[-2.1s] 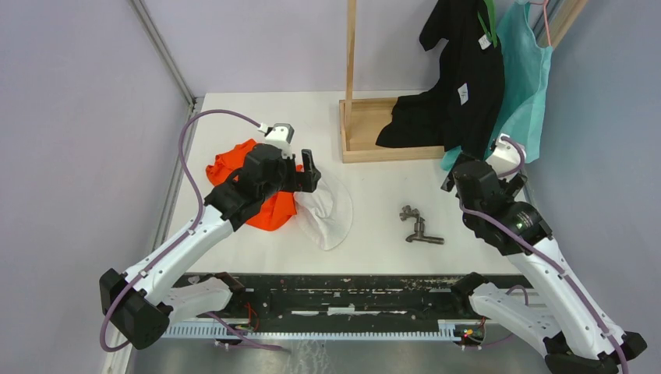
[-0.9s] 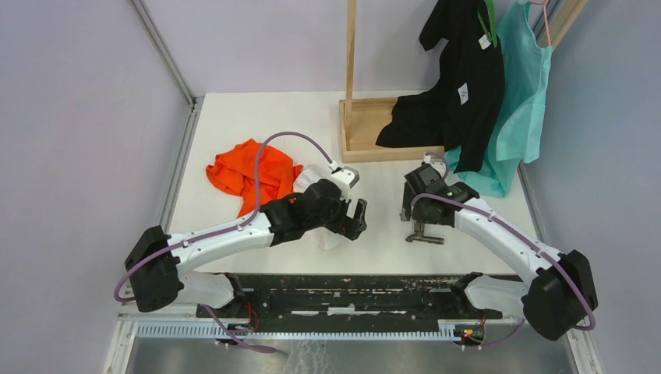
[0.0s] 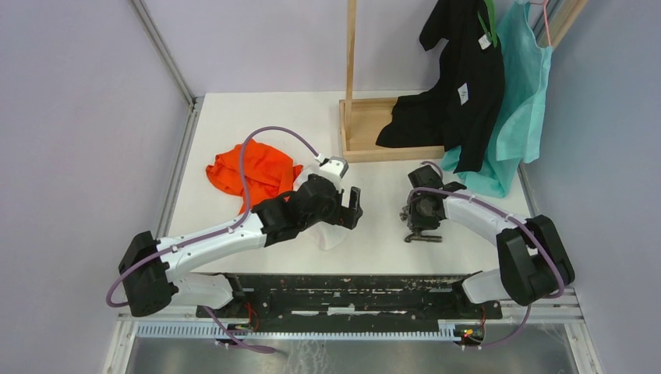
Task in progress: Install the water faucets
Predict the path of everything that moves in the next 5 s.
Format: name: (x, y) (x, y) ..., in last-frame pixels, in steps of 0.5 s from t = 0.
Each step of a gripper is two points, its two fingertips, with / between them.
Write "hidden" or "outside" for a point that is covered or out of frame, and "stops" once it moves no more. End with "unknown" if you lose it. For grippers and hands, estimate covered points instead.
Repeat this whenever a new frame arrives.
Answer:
robot's left gripper: (333, 201)/(361, 210) (333, 201)/(360, 210) (332, 200)/(360, 209) (331, 202)/(358, 211) (332, 204)/(359, 214) (332, 204)/(359, 214) (353, 216)/(377, 226) (388, 228)/(401, 233) (395, 203)/(413, 207) (351, 185)/(371, 186) (337, 177)/(360, 177)
robot's right gripper: (412, 226)/(422, 227) (418, 222)/(426, 223) (434, 221)/(442, 228) (425, 212)/(440, 225) (420, 225)/(444, 237) (390, 230)/(410, 242) (431, 208)/(455, 219) (443, 218)/(455, 225) (439, 215)/(445, 219) (408, 212)/(421, 219) (401, 211)/(413, 219)

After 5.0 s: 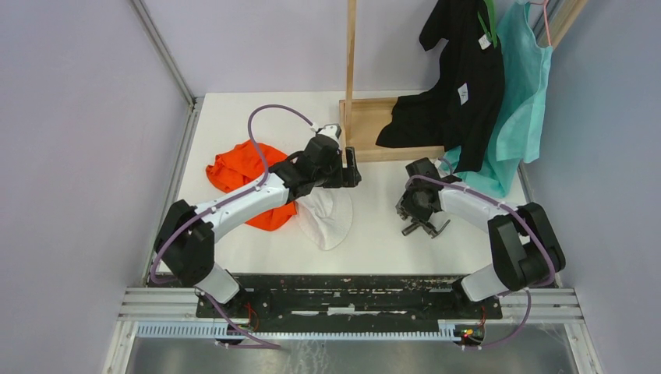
small metal tee fitting: (405, 210) (402, 209) (385, 206) (370, 208) (366, 210) (365, 212) (365, 212) hidden hidden hidden hidden
robot's left gripper: (337, 178)/(360, 177) (329, 177)/(354, 175) (320, 173)/(342, 174) (346, 201)/(360, 201) (354, 204)/(367, 202) (366, 215)/(370, 214) (360, 203)/(364, 203) (372, 193)/(377, 195) (365, 189)/(370, 192) (362, 188)/(366, 191) (354, 184)/(367, 191)
robot's right gripper: (401, 211)/(413, 219) (401, 212)/(407, 215) (381, 209)/(387, 209) (369, 217)/(372, 213) (366, 220)/(370, 215) (367, 221)/(370, 216) (377, 213)/(395, 204) (436, 190)/(466, 201) (457, 202)/(486, 218) (455, 204)/(485, 219) (450, 207)/(480, 221)

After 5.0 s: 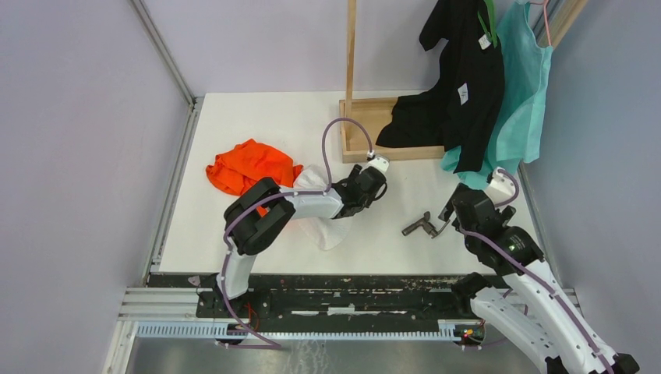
dark metal faucet with lever handle: (423, 225) (423, 225) (423, 225) (420, 223) (410, 214) (405, 213) (404, 215) (404, 213) (399, 208) (399, 222) (406, 243)
robot's left gripper: (354, 185)/(367, 191) (351, 175)/(371, 185) (350, 170)/(372, 180) (355, 180)/(376, 190) (378, 209)/(395, 216) (391, 214)/(405, 213) (399, 210)/(404, 209) (405, 207)/(405, 207) (401, 201)/(402, 200) (397, 192)/(398, 191) (395, 191)/(395, 191)
robot's right gripper: (450, 207)/(480, 221) (436, 211)/(466, 225) (435, 220)/(450, 229) (443, 224)/(443, 224) (428, 210)/(428, 210) (419, 204)/(419, 204) (417, 206)/(417, 206) (420, 202)/(420, 202) (413, 200)/(418, 199) (392, 212)/(400, 209) (403, 207)/(410, 209)

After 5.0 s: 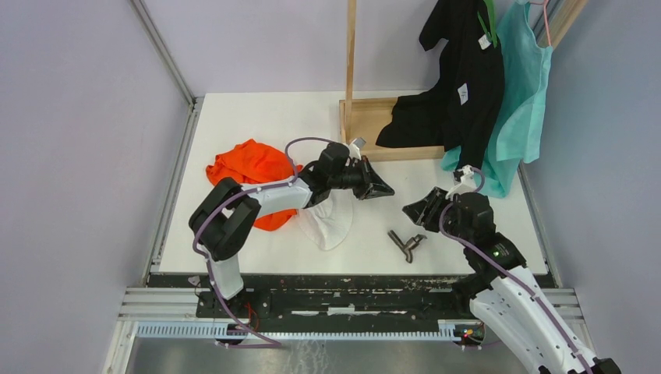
dark metal faucet with lever handle: (407, 245) (407, 245) (407, 245) (406, 244) (407, 235) (393, 222) (384, 220) stops
robot's left gripper: (394, 192)/(394, 192) (387, 197)/(389, 197) (378, 200)/(388, 200) (376, 204)/(385, 204) (366, 199)/(384, 200) (357, 209)/(369, 213) (367, 216)/(375, 220) (370, 217)/(375, 219) stops
robot's right gripper: (405, 207)/(413, 210) (422, 222)/(439, 231) (415, 237)/(430, 249) (410, 237)/(418, 243) (411, 229)/(419, 233) (394, 208)/(401, 210) (386, 212)/(393, 214) (385, 213)/(392, 215) (384, 212)/(390, 214) (381, 206)/(398, 212) (382, 199)/(399, 206)

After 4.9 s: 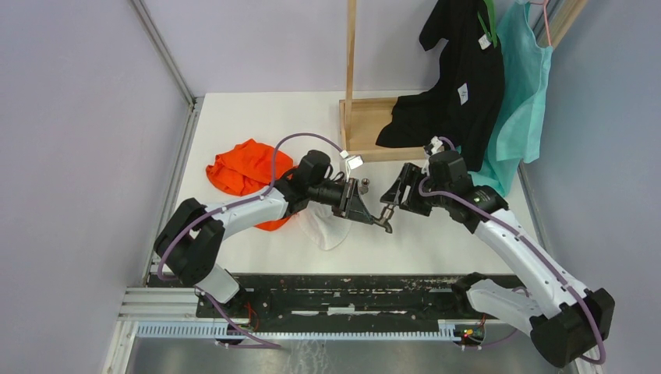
dark metal faucet with lever handle: (381, 218) (380, 217) (378, 221) (381, 220) (382, 218) (375, 197) (378, 191) (378, 192) (378, 194) (377, 197) (377, 202)
robot's left gripper: (371, 221)/(373, 221) (371, 221)/(373, 221) (369, 227)/(371, 227) (370, 221)/(372, 222) (372, 218)/(375, 221) (364, 202)/(366, 203) (367, 195)/(367, 196) (366, 197)/(366, 197) (365, 198)/(365, 199) (362, 198)/(362, 199) (364, 187)/(366, 192)
robot's right gripper: (383, 198)/(400, 205) (385, 200)/(389, 201) (381, 206)/(384, 206) (386, 205)/(391, 206) (391, 204)/(398, 207) (383, 215)/(402, 210) (371, 208)/(381, 200) (365, 197)/(368, 193) (366, 199)/(367, 197) (370, 203)/(371, 201) (366, 212)/(367, 211)

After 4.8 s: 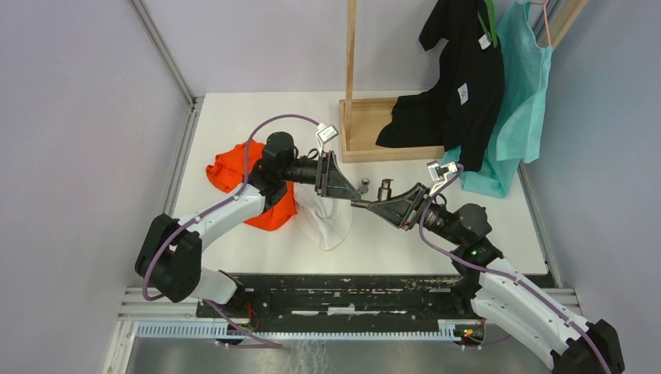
dark metal faucet with lever handle: (378, 199) (374, 209) (373, 213) (376, 213) (379, 214) (381, 214) (382, 211) (384, 207) stops
robot's left gripper: (360, 195)/(361, 197) (376, 184)/(384, 194) (377, 191)/(387, 195) (369, 192)/(387, 195) (377, 196)/(390, 197) (380, 198)/(388, 199) (375, 198)/(395, 198) (373, 192)/(391, 192) (373, 190)/(394, 188) (385, 189)/(393, 187) (385, 191)/(393, 189)
robot's right gripper: (369, 206)/(370, 204) (365, 216)/(367, 214) (366, 218)/(368, 216) (368, 218)/(370, 216) (370, 219)/(373, 217) (372, 218)/(376, 216) (373, 218)/(376, 215) (374, 211)/(378, 209) stops

